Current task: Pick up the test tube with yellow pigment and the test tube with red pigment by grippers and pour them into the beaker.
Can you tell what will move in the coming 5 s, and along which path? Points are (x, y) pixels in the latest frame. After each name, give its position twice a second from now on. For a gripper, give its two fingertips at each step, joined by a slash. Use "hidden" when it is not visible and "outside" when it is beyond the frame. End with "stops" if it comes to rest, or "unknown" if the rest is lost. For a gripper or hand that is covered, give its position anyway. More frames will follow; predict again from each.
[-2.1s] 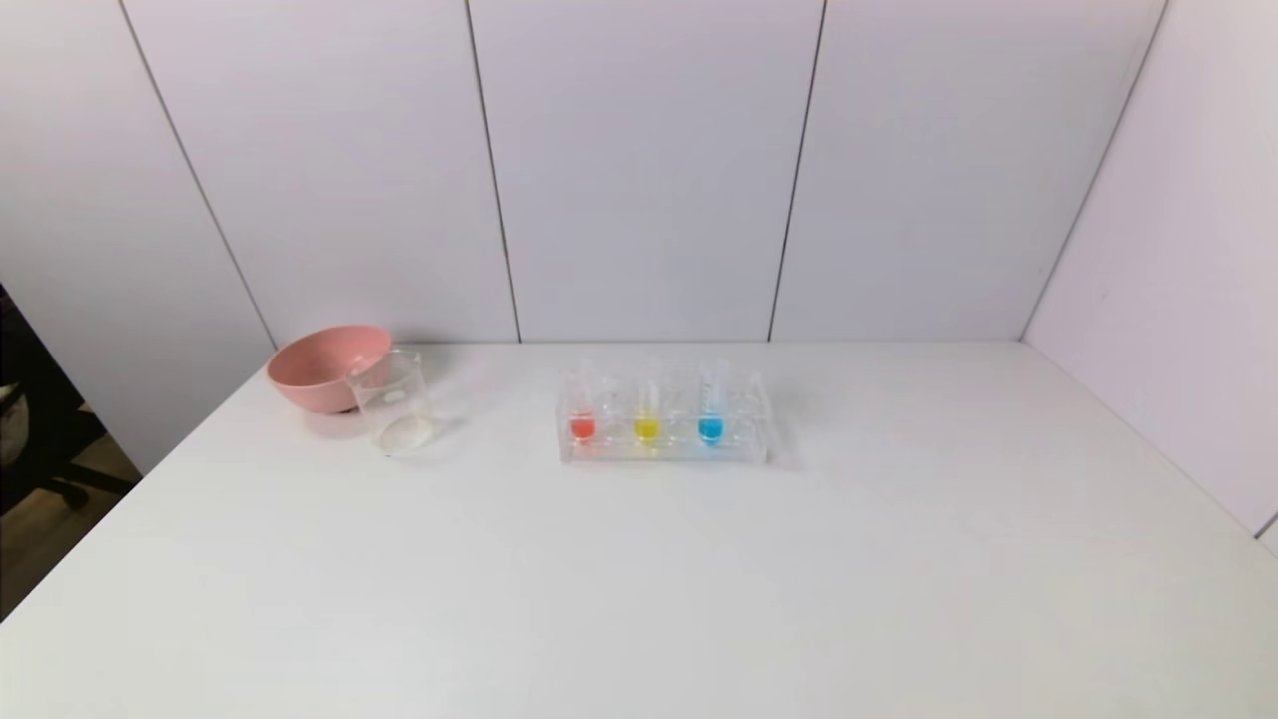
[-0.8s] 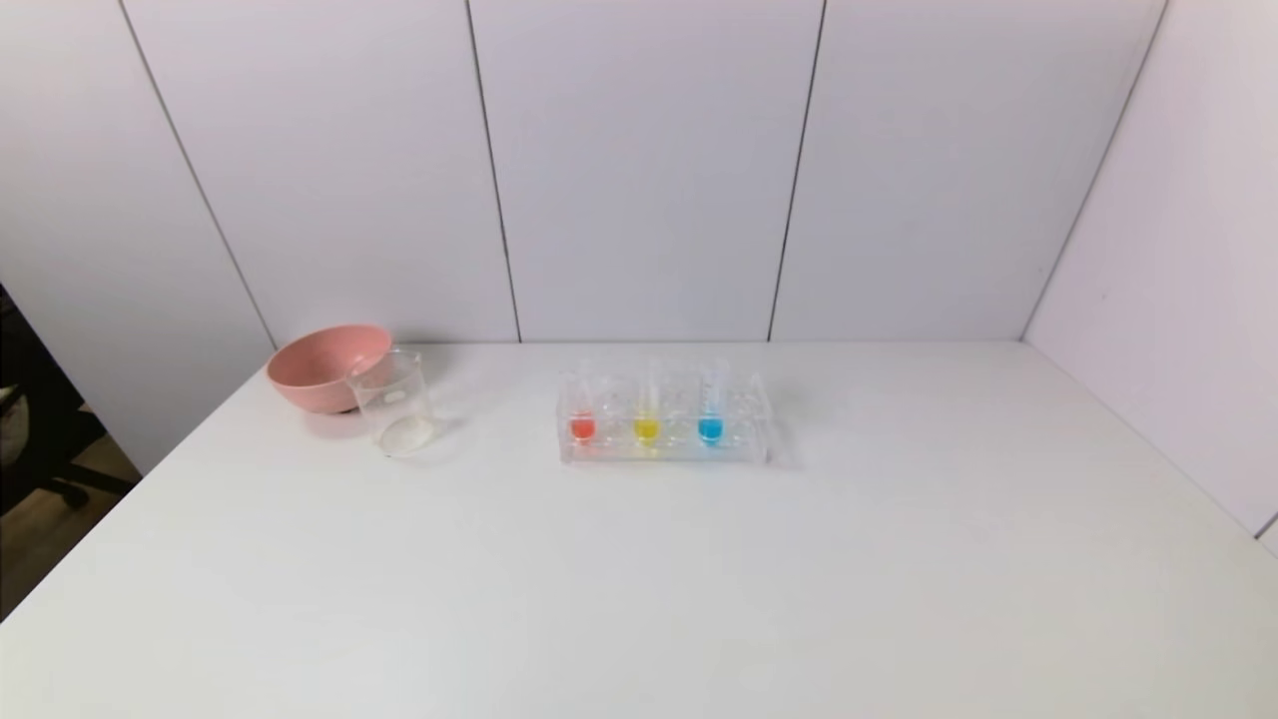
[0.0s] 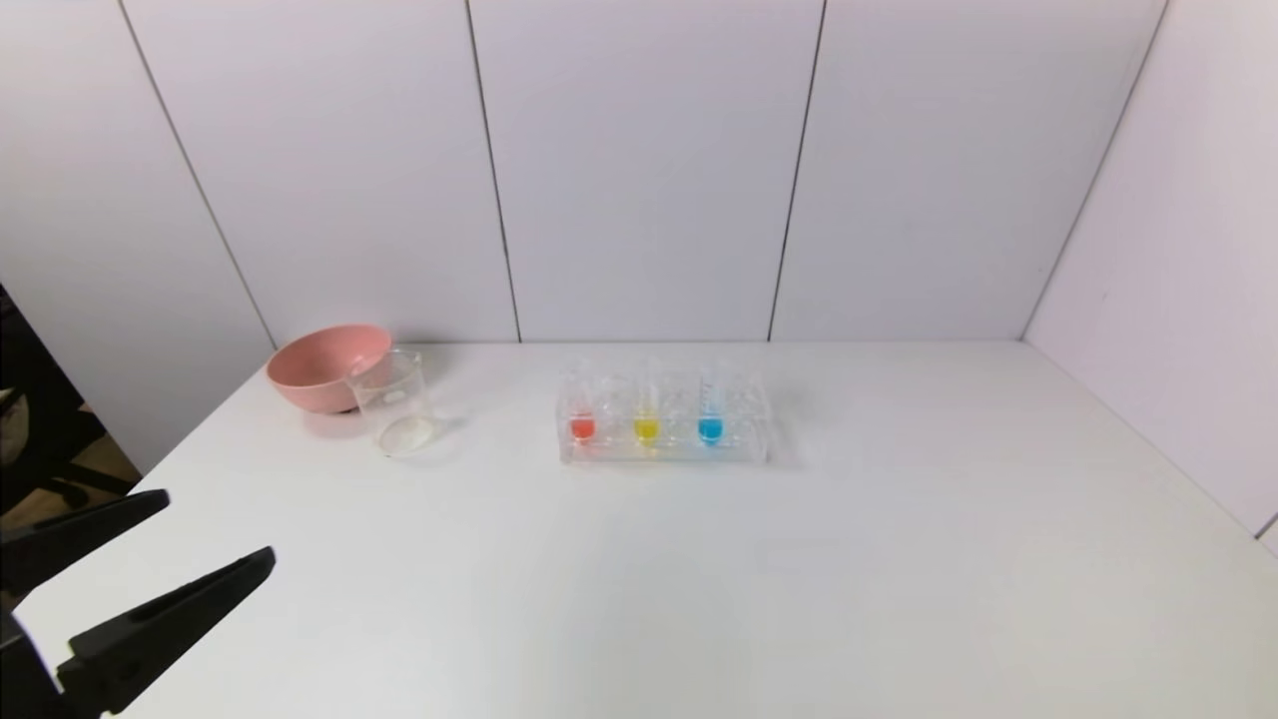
robot's left gripper: (157, 505)/(253, 550) (351, 442)/(453, 459) (432, 394)/(536, 397) (502, 400)/(598, 404) (537, 395)/(625, 399) (539, 384)/(622, 388) (544, 376)/(617, 378) (573, 379)/(592, 380) (573, 379)/(592, 380) (570, 350)/(590, 351) (562, 290)/(584, 291)

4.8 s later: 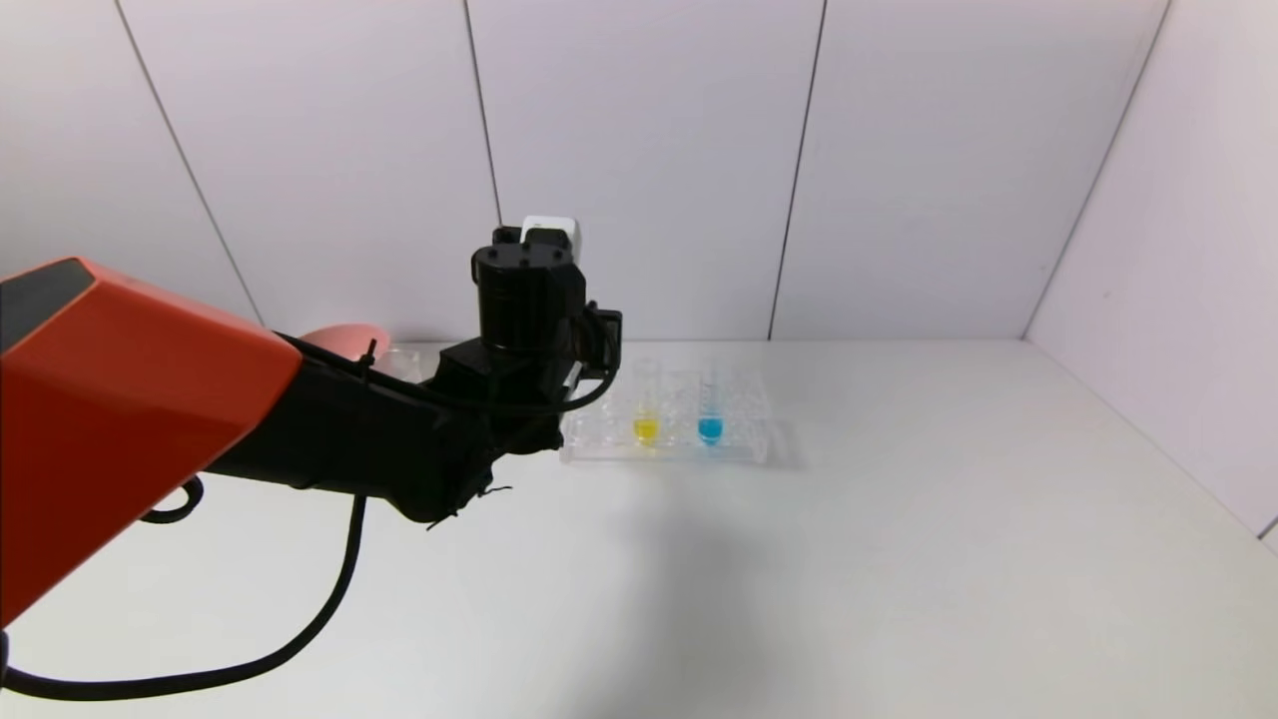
test tube with red pigment: hidden (553, 319) (401, 316) (317, 339) (245, 358) (259, 347) (278, 353) (296, 371) (297, 366) (301, 363) (292, 357)
robot's left gripper: (565, 306)/(587, 308) (551, 281)/(573, 282) (396, 283)/(419, 284) (225, 312)/(243, 314) (250, 331)/(264, 339) (275, 318)/(287, 328) (299, 334)/(307, 347) (314, 351)/(321, 366) (325, 342)/(331, 359) (324, 344)/(328, 362) (315, 340)/(317, 358)

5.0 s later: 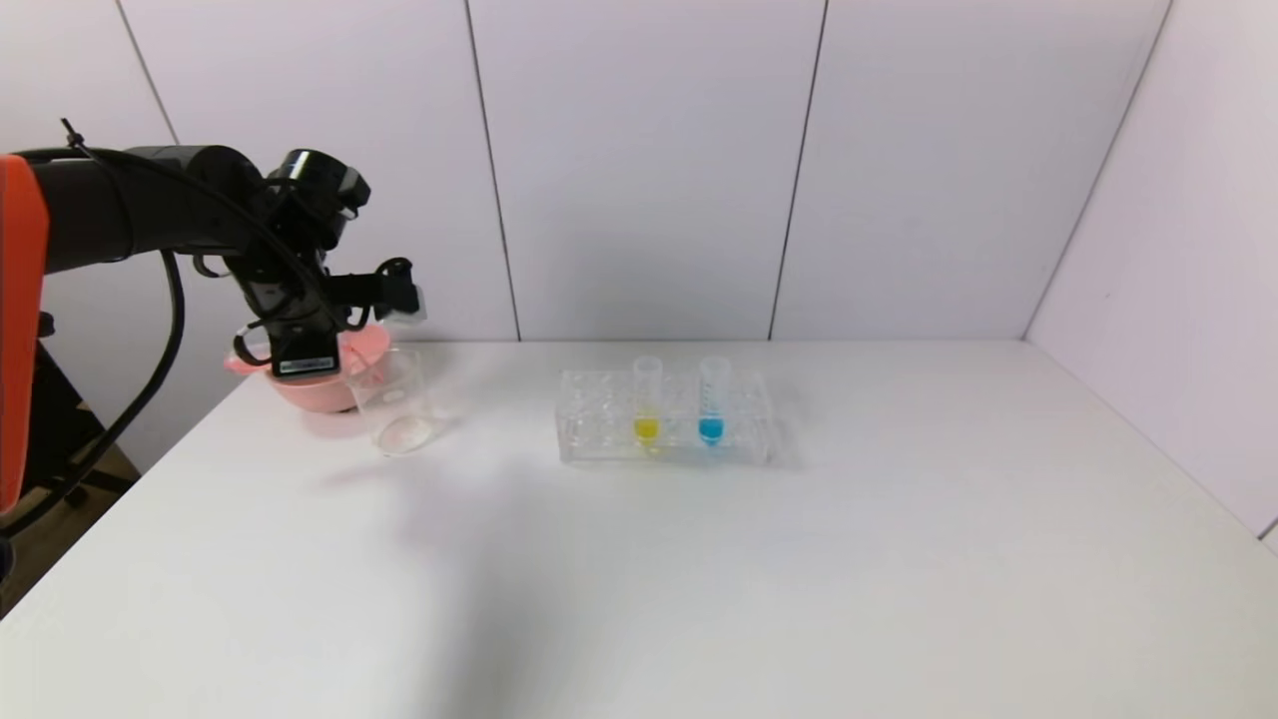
test tube with red pigment: (292, 357) (291, 351) (290, 346) (299, 342) (301, 332) (316, 309) (341, 278) (277, 318) (237, 342) (264, 338) (302, 337)
robot's left gripper: (315, 340)/(317, 358) (311, 336)/(311, 356) (307, 332)/(307, 352) (318, 328)/(316, 348) (318, 322)/(317, 342) (344, 298)/(355, 315) (344, 250)/(364, 255) (282, 288)/(305, 288) (196, 317)/(222, 313) (246, 314)/(269, 310) (299, 301)/(318, 298)

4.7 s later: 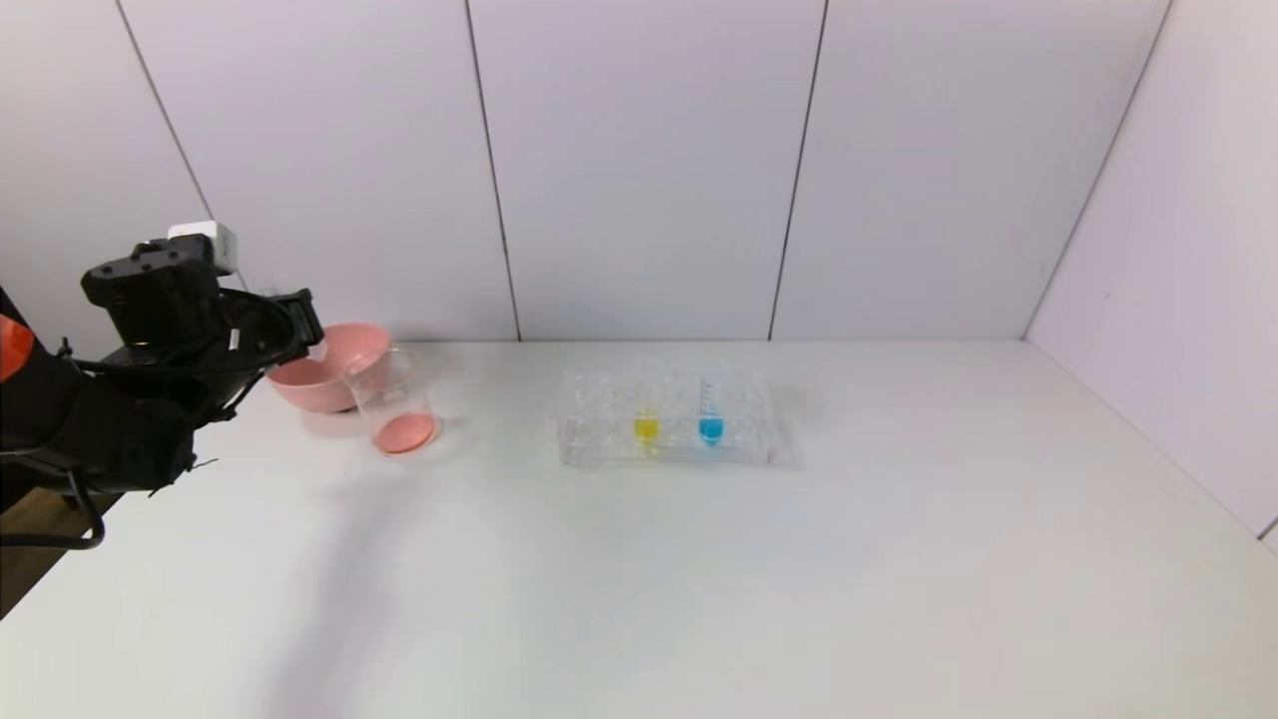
test tube with red pigment: (296, 330) (307, 343) (318, 357) (325, 367) stops
robot's left gripper: (274, 299)/(295, 296) (310, 307)/(328, 304) (311, 309)/(342, 304) (286, 304)/(362, 294) (266, 287)/(352, 278) (312, 318)/(384, 325) (389, 416)/(411, 469) (516, 534)/(573, 645) (557, 487)/(673, 523) (583, 456)/(692, 461) (589, 408)/(682, 411)

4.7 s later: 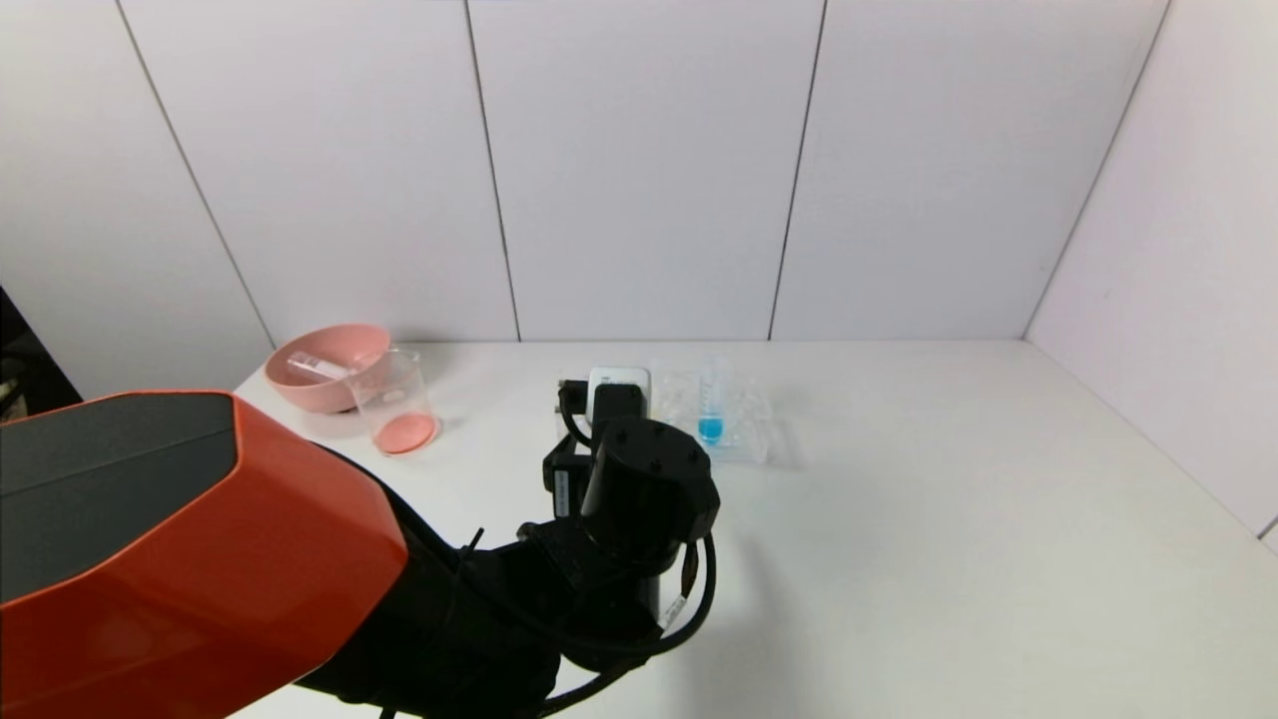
test tube with yellow pigment: (647, 403) hidden hidden hidden hidden hidden hidden hidden (584, 353) (370, 373) (207, 389)
robot's left gripper: (582, 435)/(683, 438) (598, 391)/(688, 394) (600, 374)/(683, 375) (604, 370)/(680, 371) (632, 371)/(654, 371) (633, 370)/(653, 370) (642, 316)/(663, 317) (638, 284)/(661, 284) (576, 315)/(598, 319) (366, 327)/(384, 330) (197, 348)/(210, 353)

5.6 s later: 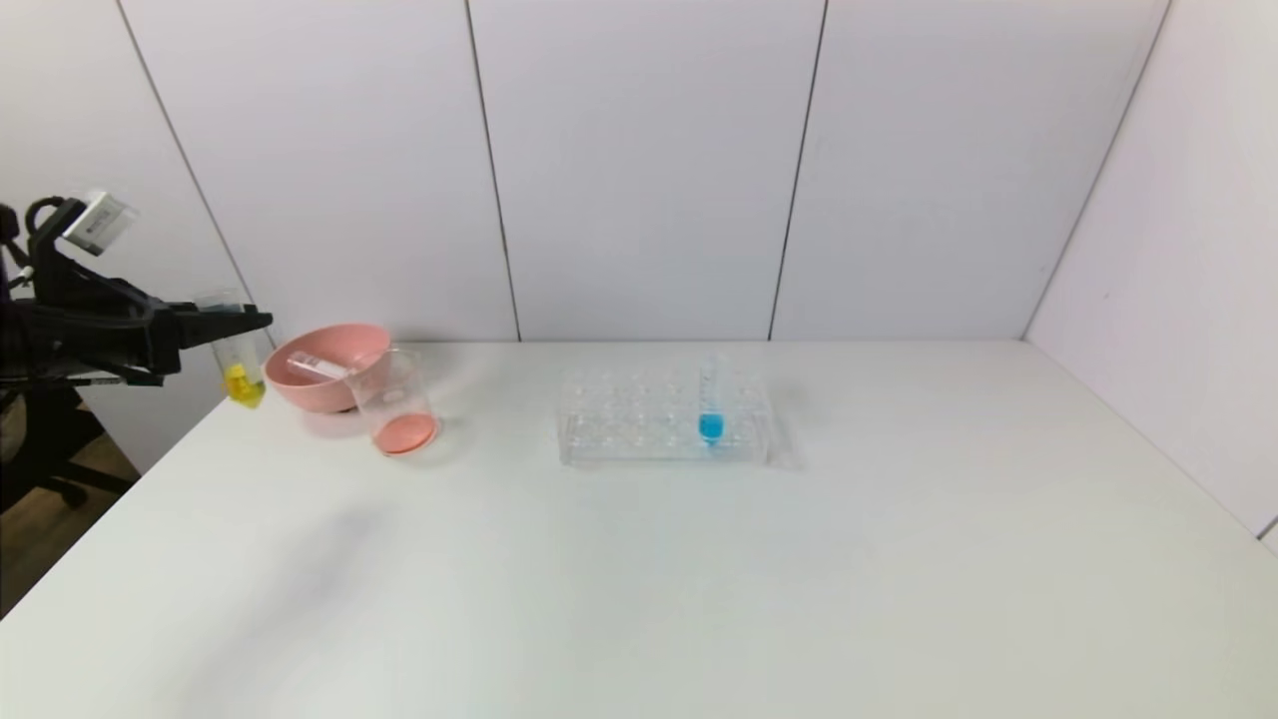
test tube with yellow pigment: (234, 350) (275, 357) (270, 379) (292, 374) (287, 370) (279, 365) (275, 362) (274, 360) (274, 355) (276, 350) (284, 346)
robot's left gripper: (248, 313)/(258, 317) (299, 329)/(308, 337) (301, 358)/(308, 371) (326, 355)/(331, 371) (322, 353)/(326, 371) (314, 348)/(318, 367) (310, 347)/(313, 366) (307, 344)/(309, 364) (308, 338)/(309, 358) stops

